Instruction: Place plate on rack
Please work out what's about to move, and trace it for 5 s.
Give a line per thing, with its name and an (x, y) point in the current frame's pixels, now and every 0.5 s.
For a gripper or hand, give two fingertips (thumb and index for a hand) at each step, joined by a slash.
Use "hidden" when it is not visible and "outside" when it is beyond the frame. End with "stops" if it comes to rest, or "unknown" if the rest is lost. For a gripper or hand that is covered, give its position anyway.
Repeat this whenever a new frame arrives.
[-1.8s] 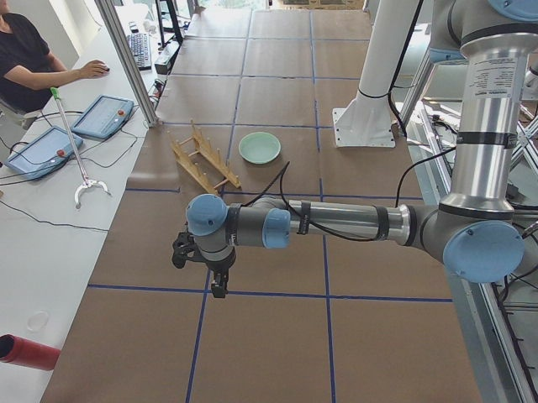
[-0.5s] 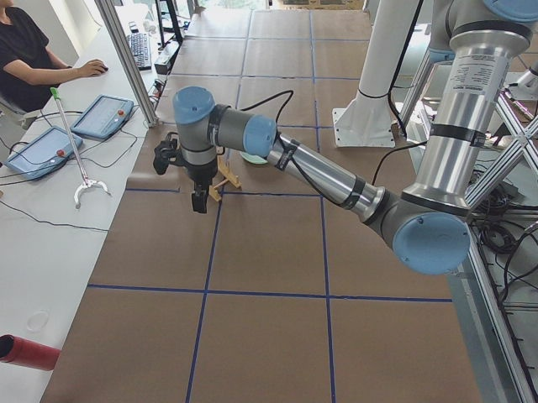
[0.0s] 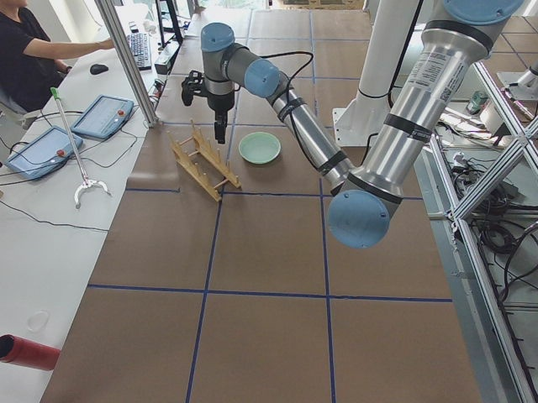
light green plate: (260, 148) (260, 148) (260, 148) (260, 148) (260, 148) (260, 148) (260, 148) (260, 146) (258, 134) (253, 120) (231, 101)
human hand on the left: (114, 46)/(122, 40) (113, 44)/(120, 38) (111, 44)/(118, 37) (106, 60)/(113, 54) (102, 73)/(108, 69) (102, 73)/(108, 69) (102, 73)/(108, 69) (102, 73)/(108, 69) (101, 73)/(107, 68) (96, 73)/(102, 69) (79, 76)/(84, 76)
robot's left gripper: (221, 144)/(224, 123) (245, 122)/(245, 105) (258, 119)/(257, 105) (258, 129)/(258, 117) (259, 138)/(259, 125) (260, 142)/(260, 129) (261, 142)/(261, 131) (261, 139)/(261, 135) (262, 129)/(262, 128) (255, 102)/(255, 101) (233, 69)/(233, 68)

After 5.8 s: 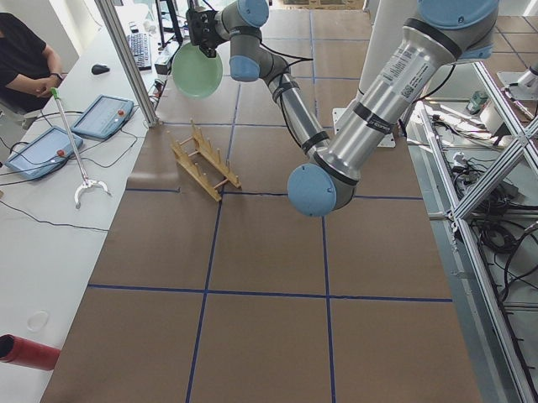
light green plate: (197, 71) (183, 78) (170, 87) (177, 105) (180, 110) (181, 115) (181, 121) (181, 127) stops
human hand on the left: (51, 81)/(55, 87) (51, 82)/(55, 88) (50, 82)/(55, 88) (49, 77)/(55, 82) (49, 76)/(55, 82) (49, 76)/(55, 82) (49, 78)/(55, 84) (49, 79)/(55, 85) (49, 83)/(54, 89) (49, 86)/(54, 92) (47, 93)/(52, 99)
robot's left gripper: (194, 43)/(194, 43) (172, 45)/(171, 44) (169, 68)/(169, 67) (175, 83)/(174, 82) (177, 88)/(177, 87) (177, 97)/(177, 96) (177, 105)/(177, 104) (181, 109)/(179, 104) (185, 117)/(178, 98) (185, 119)/(180, 95) (182, 123)/(185, 100)

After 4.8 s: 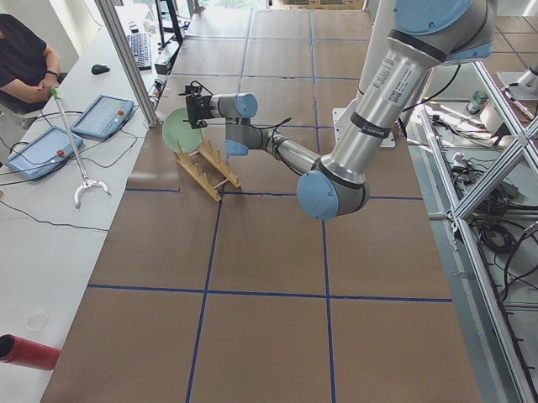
human hand on the left: (49, 88)/(54, 94) (44, 100)/(50, 106) stops
robot's left gripper: (183, 122)/(183, 98) (175, 130)/(182, 109) (157, 153)/(171, 136) (169, 189)/(184, 170) (194, 232)/(202, 208) (221, 283)/(229, 255) (228, 294)/(236, 265) stops

